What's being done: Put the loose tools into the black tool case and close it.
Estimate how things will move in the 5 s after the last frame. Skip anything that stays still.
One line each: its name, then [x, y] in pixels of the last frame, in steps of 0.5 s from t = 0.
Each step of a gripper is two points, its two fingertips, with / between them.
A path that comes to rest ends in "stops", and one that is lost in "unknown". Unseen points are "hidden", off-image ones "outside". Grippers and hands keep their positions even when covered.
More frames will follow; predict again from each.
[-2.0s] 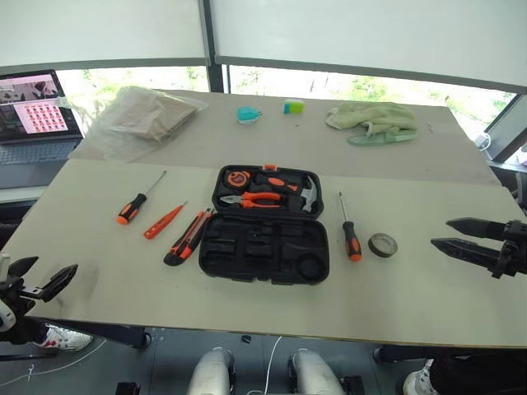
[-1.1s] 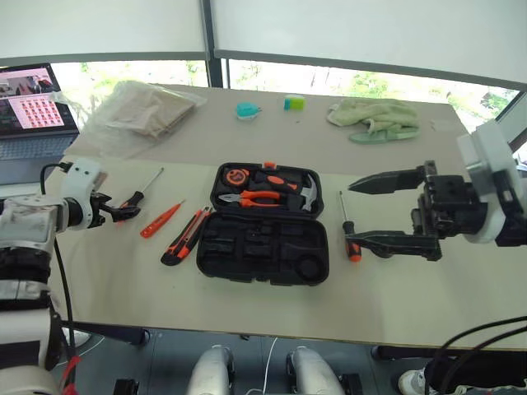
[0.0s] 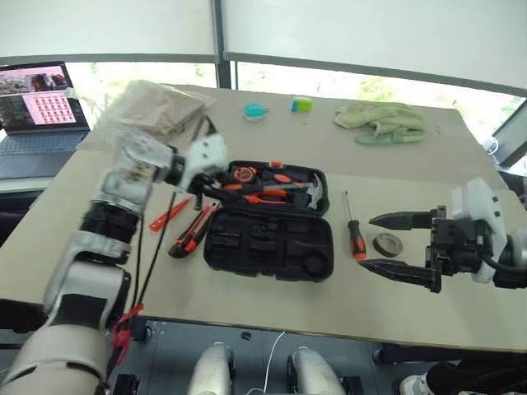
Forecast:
black and orange screwdriver: [254, 188] [250, 217] [255, 216] [259, 216] [259, 215] [259, 216] [257, 217] [252, 217] [255, 217] [254, 216] [251, 214]
black and orange screwdriver: [355, 230] [355, 230] [355, 230] [355, 230] [355, 230] [355, 230] [354, 230] [350, 229] [353, 229] [338, 214] [314, 200]
black tool case: [271, 222] [271, 222] [271, 220] [268, 218] [268, 218] [271, 218] [269, 220] [264, 219] [266, 219] [266, 216] [265, 212]
left gripper: [239, 195]/[240, 198] [234, 219]/[236, 223] [249, 215]/[251, 218] [260, 210]/[262, 213] [259, 212]/[260, 216] [261, 213]/[263, 216] [250, 184]/[238, 218] [254, 191]/[245, 229] [256, 189]/[249, 225] [241, 194]/[235, 230] [219, 203]/[214, 240]
right gripper: [368, 221]/[357, 262] [367, 208]/[353, 245] [364, 214]/[350, 250] [363, 217]/[348, 253] [364, 216]/[348, 251] [375, 222]/[356, 253] [478, 282]/[440, 295] [409, 241]/[379, 255] [360, 233]/[347, 241] [341, 218]/[334, 224] [323, 202]/[319, 209]

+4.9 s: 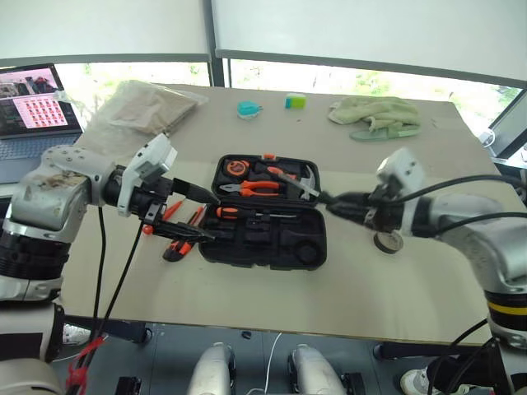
black and orange screwdriver: [319, 196] [293, 216] [282, 221] [282, 223] [283, 224] [283, 225] [282, 225] [288, 225] [285, 225] [290, 225] [290, 225]
orange voltage tester pen: [166, 216] [166, 216] [166, 216] [166, 216] [166, 216] [166, 216] [166, 216] [171, 214] [169, 215] [173, 213] [203, 192]
left gripper: [220, 202]/[215, 239] [216, 208]/[211, 244] [220, 202]/[218, 240] [223, 197]/[222, 234] [221, 197]/[223, 234] [219, 198]/[221, 234] [145, 231]/[162, 259] [103, 232]/[129, 256] [141, 209]/[161, 230] [164, 203]/[179, 221] [195, 186]/[201, 198]
right gripper: [331, 199]/[326, 207] [291, 212]/[289, 220] [291, 215]/[278, 222] [287, 200]/[278, 224] [281, 212]/[278, 221] [278, 219]/[276, 223] [329, 219]/[329, 249] [344, 223]/[344, 266] [339, 233]/[337, 279] [334, 234]/[327, 280] [351, 234]/[338, 277]

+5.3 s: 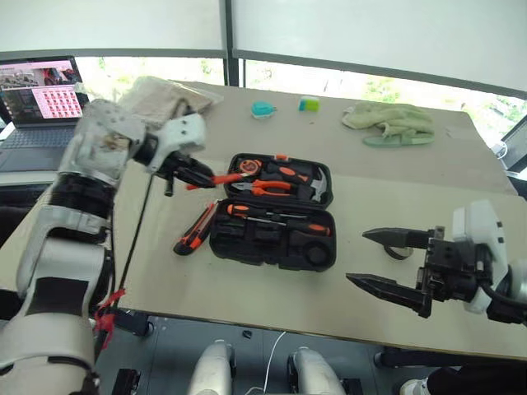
orange voltage tester pen: [221, 179] [243, 217] [242, 227] stops
left gripper: [214, 176]/[215, 185] [239, 214]/[236, 221] [239, 225]/[236, 232] [239, 224]/[236, 231] [242, 222]/[240, 227] [245, 219]/[245, 222] [241, 219]/[240, 223] [241, 224]/[241, 227] [240, 225]/[239, 228] [177, 231]/[186, 243] [116, 240]/[141, 263]
right gripper: [361, 234]/[345, 275] [359, 234]/[341, 273] [349, 230]/[332, 268] [342, 227]/[324, 264] [343, 227]/[324, 263] [345, 228]/[324, 262] [345, 230]/[324, 261] [345, 231]/[324, 262] [344, 231]/[324, 262] [341, 225]/[325, 260] [334, 221]/[325, 261]

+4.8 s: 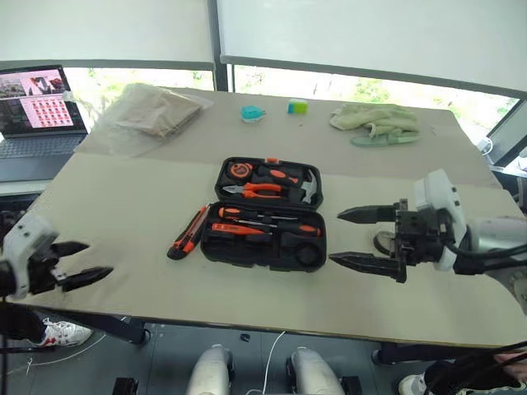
orange and black utility knife: [189, 233] [192, 232] [193, 231] [210, 235] [237, 243] [254, 248] stops
left gripper: [90, 245]/[114, 268] [156, 232]/[183, 255] [183, 229]/[201, 246] [202, 236]/[210, 247] [220, 242]/[225, 254] [234, 244]/[237, 256] [248, 237]/[247, 242] [264, 236]/[262, 239] [275, 233]/[273, 237] [267, 245]/[264, 249] [261, 243]/[259, 247]
right gripper: [337, 216]/[329, 256] [329, 227]/[320, 268] [326, 231]/[316, 272] [330, 233]/[318, 274] [337, 235]/[323, 274] [343, 234]/[327, 271] [343, 234]/[326, 269] [342, 237]/[324, 274] [342, 241]/[324, 278] [341, 239]/[323, 275] [340, 238]/[321, 273]

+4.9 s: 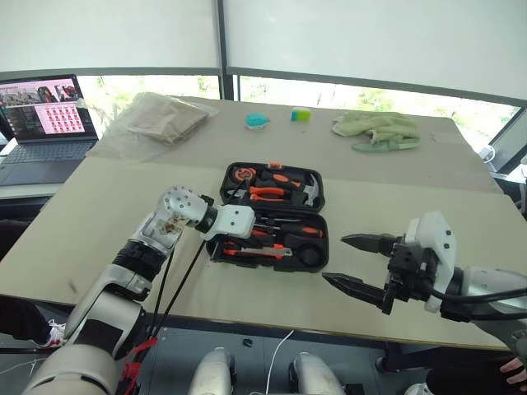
black tape roll: [390, 246] [390, 246] [390, 246] [390, 246] [390, 246] [390, 246] [390, 246] [392, 246] [394, 246] [394, 245] [344, 233]
left gripper: [263, 245]/[260, 249] [254, 236]/[252, 240] [254, 238]/[252, 241] [256, 239]/[255, 243] [255, 240]/[253, 244] [252, 242]/[250, 245] [251, 240]/[249, 249] [239, 196]/[235, 227] [244, 195]/[239, 236] [248, 192]/[244, 236] [248, 204]/[241, 246]
right gripper: [340, 239]/[321, 274] [338, 236]/[319, 271] [336, 237]/[316, 272] [338, 242]/[320, 276] [340, 241]/[321, 274] [340, 239]/[321, 272] [347, 241]/[328, 272] [447, 271]/[419, 297] [421, 246]/[398, 270] [393, 240]/[385, 251] [340, 233]/[337, 242]

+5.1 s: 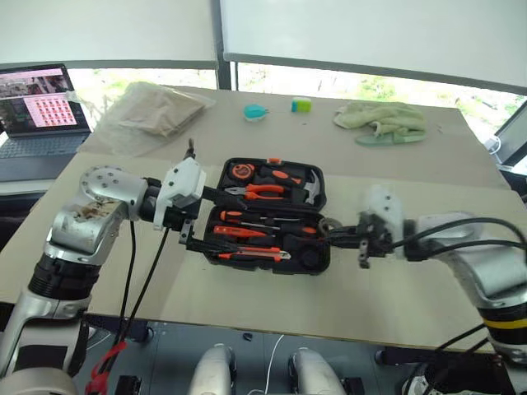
black and orange screwdriver: [257, 218] [257, 218] [257, 218] [257, 221] [259, 234] [261, 247] [264, 248] [268, 236] [273, 224] [277, 221] hidden
black and orange screwdriver: [287, 230] [290, 230] [291, 230] [291, 233] [293, 247] [296, 262] [298, 263] [302, 251] [306, 239] [308, 235] hidden
orange voltage tester pen: [245, 233] [245, 233] [245, 233] [245, 236] [245, 250] [246, 265] [249, 266] [254, 253] [260, 241] [264, 236] hidden
orange and black utility knife: [251, 253] [253, 253] [254, 253] [254, 257] [254, 273] [255, 290] [258, 291] [263, 277] [269, 264] [273, 258] hidden
black tape roll: [331, 230] [319, 252] [315, 257] [315, 260] [319, 278] [323, 296] [326, 297] [330, 283] [334, 269] [337, 264] hidden
black tool case: [269, 218] [272, 217] [273, 217] [273, 220] [274, 235] [275, 249] [278, 248] [285, 230] [291, 213] [293, 217] [284, 247]
left gripper: [248, 207]/[240, 249] [246, 207]/[240, 249] [232, 209]/[228, 236] [212, 213]/[211, 220] [205, 214]/[210, 223] [197, 215]/[209, 227] [219, 213]/[221, 216] [228, 198]/[229, 202] [236, 183]/[236, 188] [226, 185]/[231, 193] [184, 201]/[204, 216]
right gripper: [328, 231]/[325, 240] [315, 247]/[311, 265] [326, 241]/[320, 261] [352, 229]/[348, 231] [361, 231]/[355, 237] [371, 234]/[361, 242] [365, 224]/[357, 230] [361, 209]/[355, 215] [356, 195]/[353, 200] [371, 202]/[362, 211] [406, 224]/[382, 244]

